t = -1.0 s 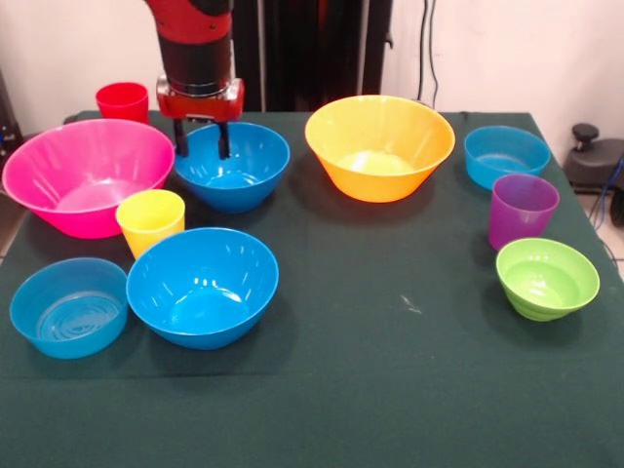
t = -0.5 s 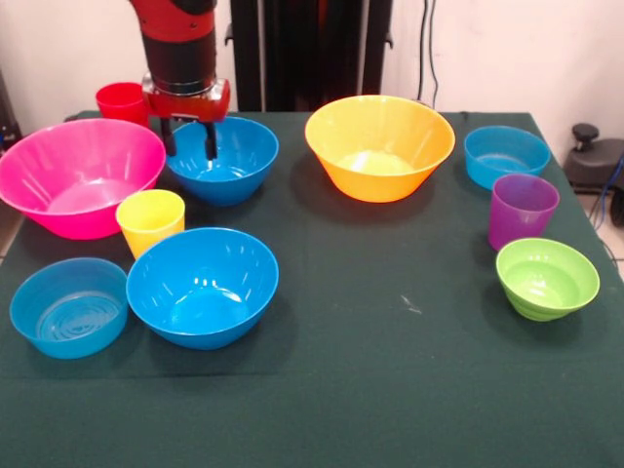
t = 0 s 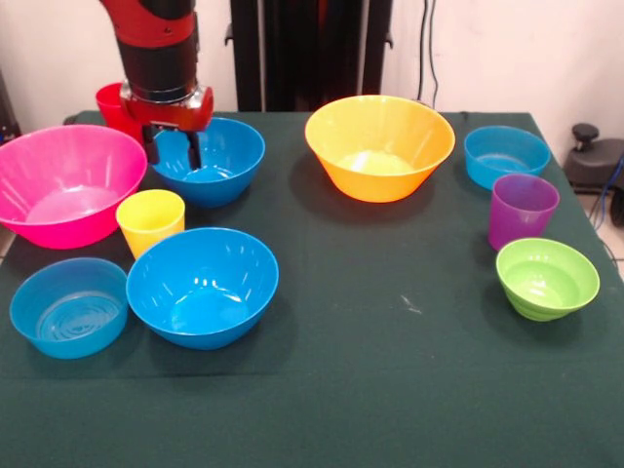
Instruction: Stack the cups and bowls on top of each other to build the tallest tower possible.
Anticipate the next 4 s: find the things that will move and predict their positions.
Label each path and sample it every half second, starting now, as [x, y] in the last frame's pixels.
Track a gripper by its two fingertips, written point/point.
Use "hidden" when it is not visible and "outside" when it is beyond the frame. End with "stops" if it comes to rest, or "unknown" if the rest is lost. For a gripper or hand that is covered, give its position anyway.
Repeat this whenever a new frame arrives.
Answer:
gripper: [195, 168]/[165, 163] [182, 169]/[150, 164] [195, 152]/[160, 146] [204, 148]/[167, 142] [172, 182]/[135, 174] [168, 207]/[133, 199] [172, 210]/[138, 202] [172, 210]/[138, 203] [182, 211]/[147, 204]

